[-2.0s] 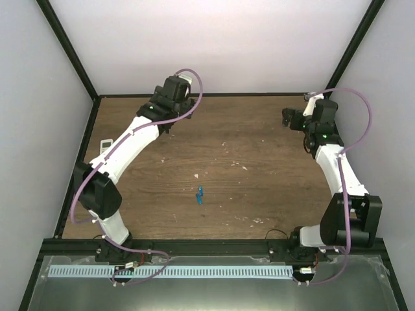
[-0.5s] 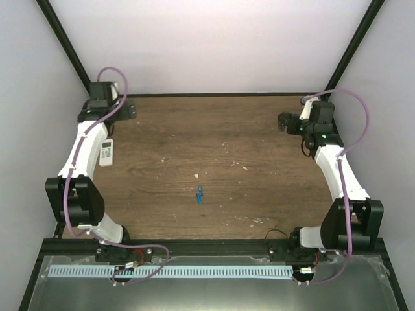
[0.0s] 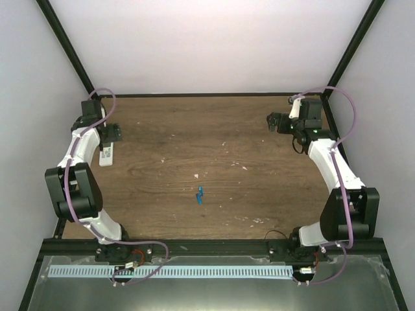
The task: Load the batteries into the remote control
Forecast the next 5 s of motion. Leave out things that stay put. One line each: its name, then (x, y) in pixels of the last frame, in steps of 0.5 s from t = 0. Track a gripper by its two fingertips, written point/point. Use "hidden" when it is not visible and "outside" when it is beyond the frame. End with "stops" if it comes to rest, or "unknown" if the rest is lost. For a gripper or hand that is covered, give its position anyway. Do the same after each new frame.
white remote control: (106, 152) (106, 152) (106, 152) (106, 152) (108, 152) (121, 146) (163, 120) (187, 114) (190, 113) (193, 114) (196, 114)
robot's left gripper: (92, 138)/(115, 134) (93, 149)/(115, 145) (92, 151)/(113, 146) (96, 150)/(115, 145) (102, 148)/(113, 145) (112, 146)/(122, 142) (159, 113)/(169, 111) (183, 108)/(193, 103) (184, 108)/(195, 103) (189, 109)/(200, 104) (191, 108)/(202, 103)
robot's right gripper: (268, 118)/(292, 119) (268, 118)/(292, 120) (270, 120)/(294, 122) (272, 116)/(296, 119) (273, 116)/(298, 119) (258, 117)/(281, 119) (217, 119)/(235, 118) (202, 120)/(218, 119) (197, 123)/(209, 122) (195, 124)/(203, 123) (195, 127)/(201, 126)

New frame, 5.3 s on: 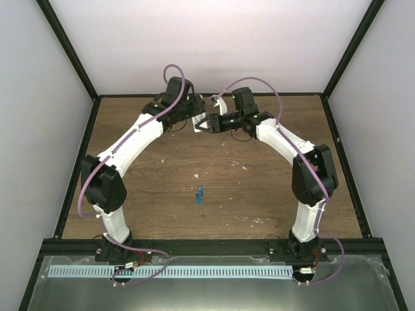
white remote control: (198, 114) (198, 113) (197, 113) (201, 113) (210, 115) (211, 112) (208, 108) (204, 110) stops
robot's left gripper: (192, 107)/(203, 103) (191, 108)/(202, 103) (190, 107)/(202, 102) (186, 111)/(206, 102) (159, 101)/(176, 86) (169, 102)/(182, 84) (184, 106)/(195, 89) (189, 108)/(199, 94) (190, 105)/(196, 98) (193, 104)/(195, 101) (193, 102)/(195, 100)
robot's right gripper: (196, 127)/(201, 126) (196, 125)/(199, 124) (197, 124)/(199, 124) (199, 124)/(202, 124) (214, 126)/(217, 125) (224, 115)/(226, 112) (218, 112)/(219, 109) (213, 110)/(215, 107) (210, 112)/(212, 109) (211, 111)/(213, 109) (208, 115)/(215, 106)

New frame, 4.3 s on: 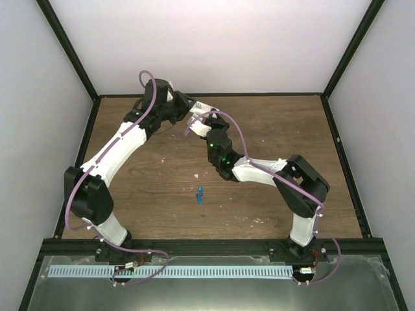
white remote control: (204, 110) (202, 111) (200, 111) (197, 113) (198, 118) (199, 121) stops
white battery cover: (215, 113) (213, 115) (211, 117) (208, 120) (209, 127) (209, 131) stops
robot's left gripper: (192, 104)/(195, 100) (193, 102)/(195, 100) (192, 109)/(194, 107) (187, 103)/(189, 101) (191, 110)/(192, 109) (193, 111)/(194, 111) stops
robot's right gripper: (211, 111)/(213, 109) (211, 112)/(214, 109) (204, 118)/(218, 101) (203, 121)/(222, 99) (211, 142)/(225, 118) (209, 144)/(221, 121) (208, 142)/(219, 122) (208, 142)/(217, 124) (208, 140)/(216, 124) stops

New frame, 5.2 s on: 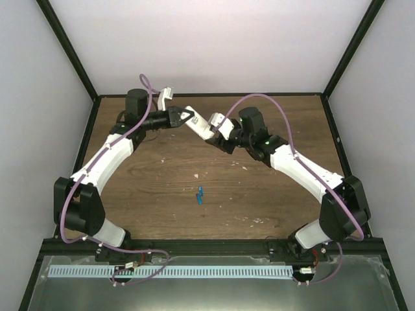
white remote control: (198, 123) (193, 119) (191, 119) (188, 130) (186, 149) (182, 155) (176, 162) (169, 168) (165, 172) stops
white battery cover: (207, 133) (213, 139) (220, 142) (233, 155) (235, 159) hidden hidden hidden (236, 162) stops
robot's left gripper: (191, 113)/(192, 113) (187, 111)/(189, 111) (185, 110)/(186, 110) (183, 123)/(184, 123) (180, 141)/(181, 140) (175, 143)/(176, 143) (170, 152)/(171, 152) (160, 162)/(162, 161) (158, 165)/(160, 164) stops
robot's right gripper: (208, 139)/(215, 126) (212, 145)/(218, 133) (220, 148)/(227, 138) (231, 159)/(240, 152) (233, 164)/(244, 158) (233, 162)/(247, 157) (207, 184)/(217, 179) (198, 192)/(205, 188) (196, 198)/(201, 195) stops

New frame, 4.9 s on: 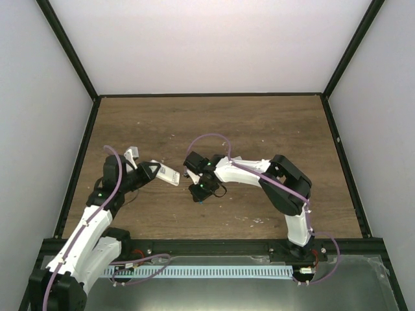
white remote control: (164, 172) (166, 171) (167, 165) (163, 151) (166, 147) stops
blue battery: (199, 198) hidden (199, 165) (189, 146) (183, 141) stops
robot's left gripper: (158, 166)/(160, 165) (159, 166)/(160, 164) (159, 160)/(160, 158) (155, 148)/(155, 147) (157, 143)/(157, 141) stops
robot's right gripper: (195, 200)/(199, 197) (198, 198)/(199, 197) (197, 165)/(198, 165) (189, 144)/(190, 144) (183, 137)/(184, 137) (181, 139)/(182, 139) (180, 142)/(181, 142) (180, 142)/(181, 142) (179, 143)/(181, 143) (179, 143)/(182, 142) (180, 142)/(185, 141)

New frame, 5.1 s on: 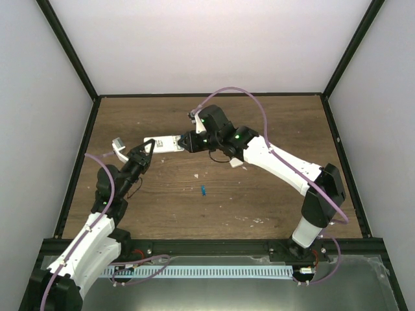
white remote control: (164, 144) (163, 144) (161, 143) (161, 143) (161, 143) (162, 143) (162, 143) (162, 142) (162, 140) (161, 137) (163, 135)
blue battery: (181, 141) (181, 141) (179, 139) (179, 139) (179, 139) (180, 139) (180, 140) (179, 139) (179, 136) (179, 133) (181, 131)
robot's left gripper: (154, 142)/(154, 140) (153, 141)/(153, 140) (151, 140)/(152, 139) (151, 141)/(152, 140) (152, 141)/(152, 140) (152, 141)/(152, 140) (152, 141)/(152, 140) (152, 141)/(152, 140) (152, 141)/(151, 139) (151, 136)/(150, 135) (152, 133)/(151, 132)
robot's right gripper: (180, 142)/(185, 142) (175, 141)/(184, 139) (183, 129)/(195, 127) (191, 131)/(203, 131) (188, 134)/(200, 133) (185, 133)/(197, 132) (183, 133)/(195, 132) (183, 132)/(195, 131) (190, 126)/(204, 127) (192, 116)/(202, 123) (188, 117)/(195, 126)

